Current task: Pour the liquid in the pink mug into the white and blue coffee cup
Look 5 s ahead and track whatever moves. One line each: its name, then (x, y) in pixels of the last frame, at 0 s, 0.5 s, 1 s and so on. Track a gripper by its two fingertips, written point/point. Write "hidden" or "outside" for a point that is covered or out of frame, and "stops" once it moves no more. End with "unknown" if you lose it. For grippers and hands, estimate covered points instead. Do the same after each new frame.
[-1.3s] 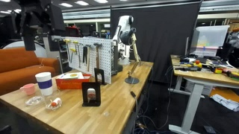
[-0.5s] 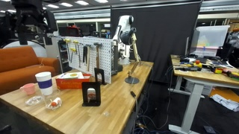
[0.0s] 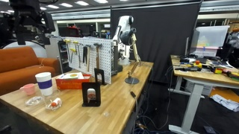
black two-finger gripper: (22, 45)/(47, 44) (17, 46)/(42, 45) (12, 47)/(36, 46) (7, 48)/(31, 47) (2, 54)/(22, 54) (0, 59)/(20, 59) (0, 60)/(20, 60) (0, 70)/(13, 69) (0, 73)/(10, 72) (0, 78)/(10, 77) (5, 84)/(16, 86)

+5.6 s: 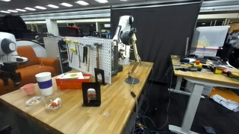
small pink mug: (29, 89) (29, 89) (29, 89) (29, 89) (29, 89) (29, 89) (29, 88) (27, 84) (23, 76) (22, 68) (23, 67)
black two-finger gripper: (6, 85)/(18, 87) (12, 86)/(20, 89) (19, 88)/(24, 91) (20, 89)/(23, 91) (21, 90)/(23, 92) (21, 91)/(23, 92) (21, 90)/(22, 91) (18, 86)/(20, 87) (14, 78)/(15, 79) (11, 71)/(13, 71) (12, 68)/(14, 68)

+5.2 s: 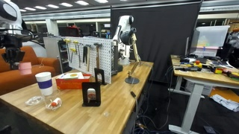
small pink mug: (25, 68) (27, 70) (32, 68) (38, 67) (38, 68) (40, 67) (40, 67) (41, 66) (41, 66) stops
black two-finger gripper: (13, 69)/(16, 69) (16, 70)/(18, 70) (22, 68)/(25, 68) (28, 67)/(31, 67) (30, 67)/(33, 66) (34, 65)/(37, 64) (35, 64)/(38, 63) (36, 63)/(39, 62) (37, 63)/(40, 62) stops

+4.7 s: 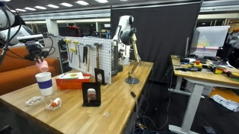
small pink mug: (43, 66) (43, 66) (41, 68) (39, 69) (41, 71) (43, 70) (46, 72) (41, 73) (40, 71) (39, 68) (38, 65)
white and blue coffee cup: (45, 83) (45, 83) (45, 83) (45, 83) (44, 83) (43, 81) (43, 83) (39, 84) (39, 84) (39, 84) (37, 85)
black two-finger gripper: (38, 62)/(42, 61) (38, 62)/(42, 61) (37, 64)/(40, 63) (35, 66)/(38, 65) (35, 69)/(38, 69) (36, 68)/(39, 68) (39, 71)/(42, 72) (34, 73)/(36, 73) (32, 71)/(35, 71) (31, 69)/(34, 69) (29, 66)/(31, 66)

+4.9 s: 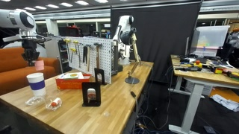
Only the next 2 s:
small pink mug: (39, 65) (33, 66) (27, 67) (22, 80) (19, 89)
black two-finger gripper: (30, 66)/(33, 66) (24, 67)/(27, 67) (18, 68)/(21, 68) (15, 82)/(18, 82) (12, 92)/(17, 92)

